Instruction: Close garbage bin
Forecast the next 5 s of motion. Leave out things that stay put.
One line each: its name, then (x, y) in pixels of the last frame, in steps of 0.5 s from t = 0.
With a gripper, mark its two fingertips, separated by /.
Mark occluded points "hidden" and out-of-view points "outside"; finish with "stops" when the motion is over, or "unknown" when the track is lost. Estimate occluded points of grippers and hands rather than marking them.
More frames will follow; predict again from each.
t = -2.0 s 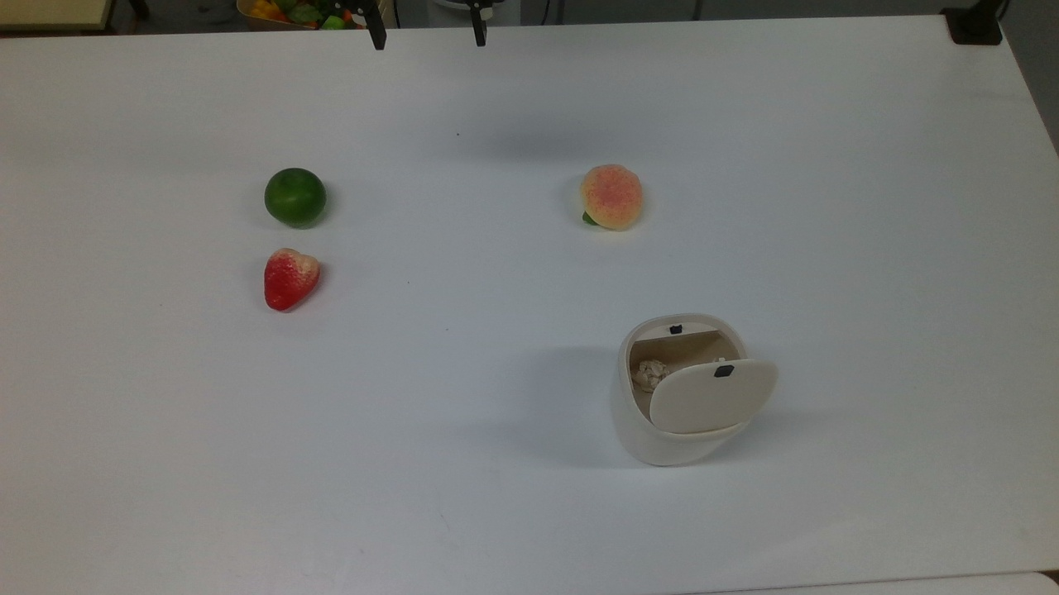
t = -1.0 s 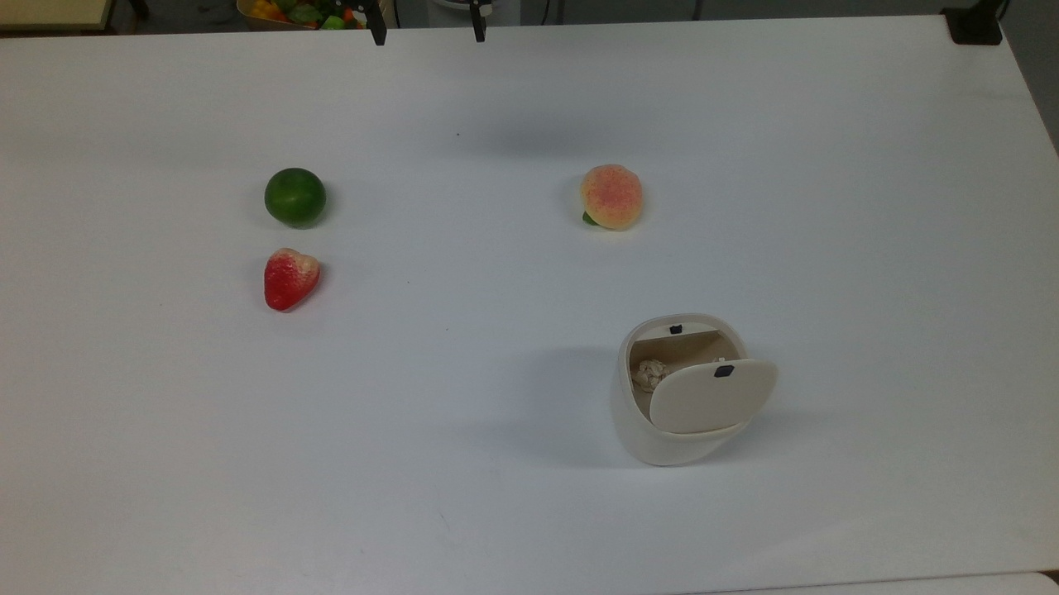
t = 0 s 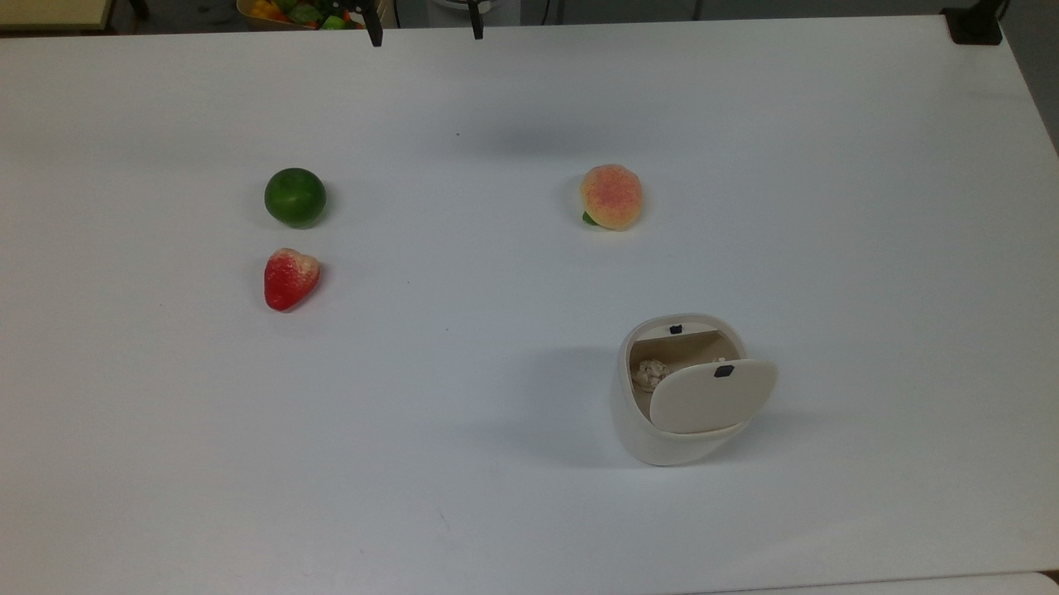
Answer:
gripper: (386, 43)/(477, 37) (386, 40)/(477, 31) (424, 49)/(447, 46) (448, 56)/(448, 56) (495, 99)/(495, 99) (564, 163)/(565, 163) (635, 256)/(635, 256) (674, 330)/(675, 330) (691, 385)/(692, 385) (704, 403)/(705, 403) (712, 394)/(713, 394)

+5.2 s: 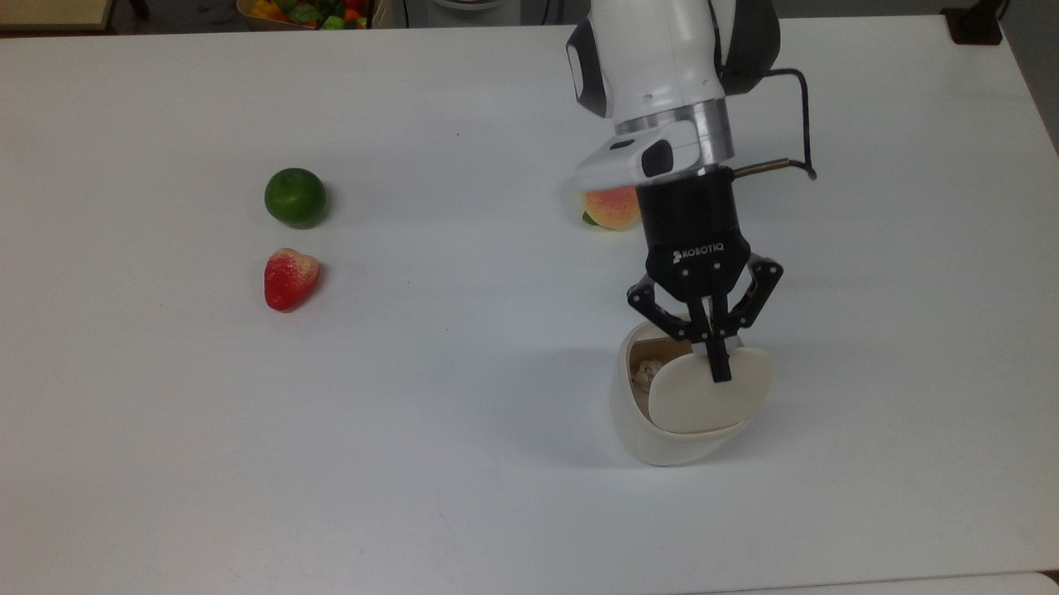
gripper: (720, 381)/(720, 381) (717, 356)/(718, 356) (699, 341)/(699, 341) (678, 342)/(679, 342) (677, 339)/(678, 339) (678, 339)/(678, 339) (667, 321)/(667, 321) (577, 201)/(610, 199) (446, 51)/(537, 52) outside (396, 3)/(490, 5)

